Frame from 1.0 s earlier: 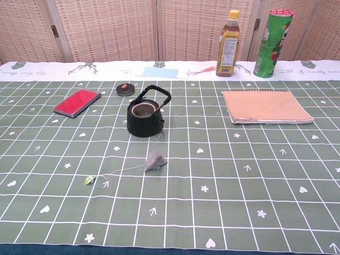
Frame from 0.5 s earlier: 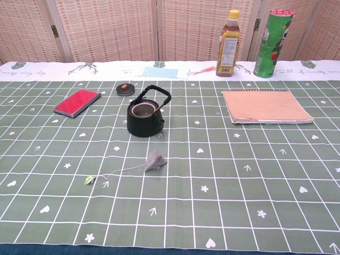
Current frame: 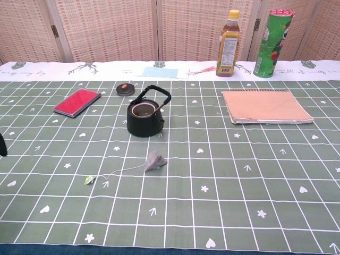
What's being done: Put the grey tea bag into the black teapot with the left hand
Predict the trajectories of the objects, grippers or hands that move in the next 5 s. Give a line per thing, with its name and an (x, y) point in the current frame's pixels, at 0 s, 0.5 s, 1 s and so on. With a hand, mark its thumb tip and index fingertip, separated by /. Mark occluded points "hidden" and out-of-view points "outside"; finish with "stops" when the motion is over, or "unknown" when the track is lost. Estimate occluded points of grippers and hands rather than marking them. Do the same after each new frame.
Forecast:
grey tea bag: (155, 161) (155, 161) (155, 161) (155, 161) (155, 161) (155, 161) (155, 161) (154, 161) (153, 161) (150, 161) (142, 158)
left robot hand: (0, 183)/(4, 155) (62, 199)/(69, 176) (80, 190)/(82, 172) (90, 192)/(92, 174) (97, 184)/(98, 172) (91, 181)/(93, 173) (87, 179)/(87, 174) (83, 177)/(81, 172) (79, 173)/(73, 171) (76, 153)/(70, 150) (103, 110)/(97, 107)

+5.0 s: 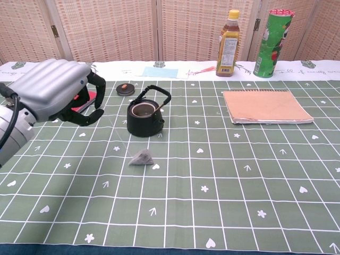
grey tea bag: (142, 158) (135, 151) (134, 119) (157, 107) (144, 98) (141, 103) (142, 112) stops
left robot hand: (103, 110)/(97, 107) (115, 81)/(110, 77) (132, 54)/(127, 50) (143, 38)/(139, 34) (135, 28)/(131, 24) (125, 49)/(121, 45) (115, 86)/(110, 82) (97, 120)/(92, 117) (86, 146)/(81, 143) (86, 155)/(96, 95) (46, 133)/(62, 67)

